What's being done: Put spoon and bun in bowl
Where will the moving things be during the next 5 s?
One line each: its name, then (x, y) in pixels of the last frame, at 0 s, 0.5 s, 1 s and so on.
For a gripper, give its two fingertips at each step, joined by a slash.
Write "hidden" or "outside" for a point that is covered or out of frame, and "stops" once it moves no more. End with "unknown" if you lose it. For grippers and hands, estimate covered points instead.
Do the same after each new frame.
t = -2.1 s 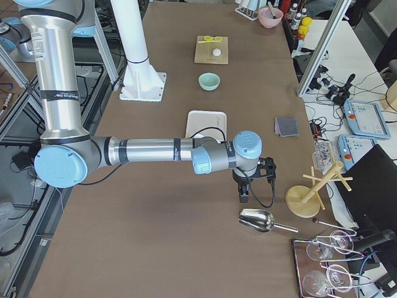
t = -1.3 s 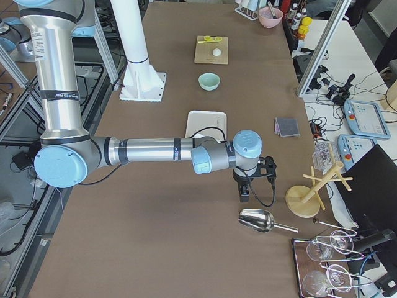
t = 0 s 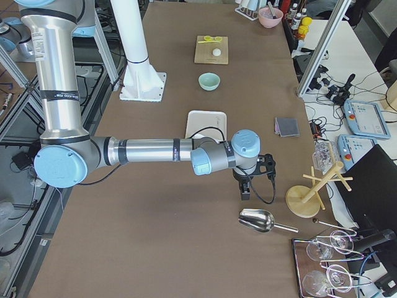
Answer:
white spoon: hidden hidden hidden hidden hidden hidden hidden hidden (210, 109) (213, 92) (214, 83)
robot's left gripper: outside outside outside outside outside/(228, 1) outside/(228, 1) outside/(228, 1) outside/(228, 1) (232, 5)/(231, 10) (231, 24)/(232, 28) (230, 36)/(232, 40)
robot's right gripper: (240, 173)/(242, 194) (240, 172)/(243, 192) (238, 150)/(240, 168) (229, 130)/(229, 146) (218, 130)/(217, 142) (215, 134)/(214, 142) (213, 137)/(212, 143) (213, 138)/(213, 140) (219, 109)/(218, 112) (217, 86)/(215, 87) (218, 80)/(214, 83)

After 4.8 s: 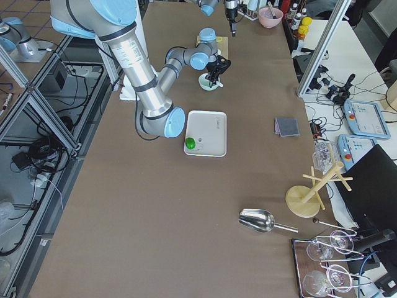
round white bun: (216, 52) (216, 52) hidden hidden hidden hidden hidden hidden hidden hidden (209, 79)
robot's left gripper: (231, 32)/(232, 37) (227, 40)/(229, 45) (219, 47)/(220, 52) (215, 48)/(214, 53) (214, 51)/(214, 53) (217, 54)/(217, 55) (212, 67)/(212, 68) (209, 70)/(209, 72) (221, 54)/(220, 59) (232, 29)/(230, 33) (236, 6)/(233, 10)
robot's right gripper: (216, 82)/(214, 84) (220, 78)/(214, 84) (227, 76)/(218, 86) (230, 79)/(221, 88) (230, 80)/(221, 90) (231, 82)/(222, 92) (234, 92)/(225, 103) (235, 96)/(226, 107) (232, 102)/(225, 114) (227, 116)/(224, 129) (227, 139)/(226, 156)

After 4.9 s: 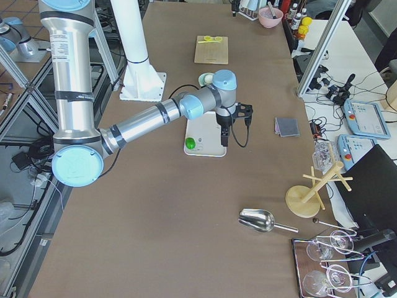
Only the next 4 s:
robot's left gripper: (236, 10)/(233, 14) outside/(233, 1) outside outside outside stops
robot's right gripper: (227, 134)/(226, 150) (226, 158)/(226, 178) (222, 165)/(223, 185) (222, 167)/(222, 187) (221, 170)/(221, 191) (221, 171)/(221, 191) (221, 172)/(221, 193) (222, 175)/(222, 196) (222, 175)/(222, 196)

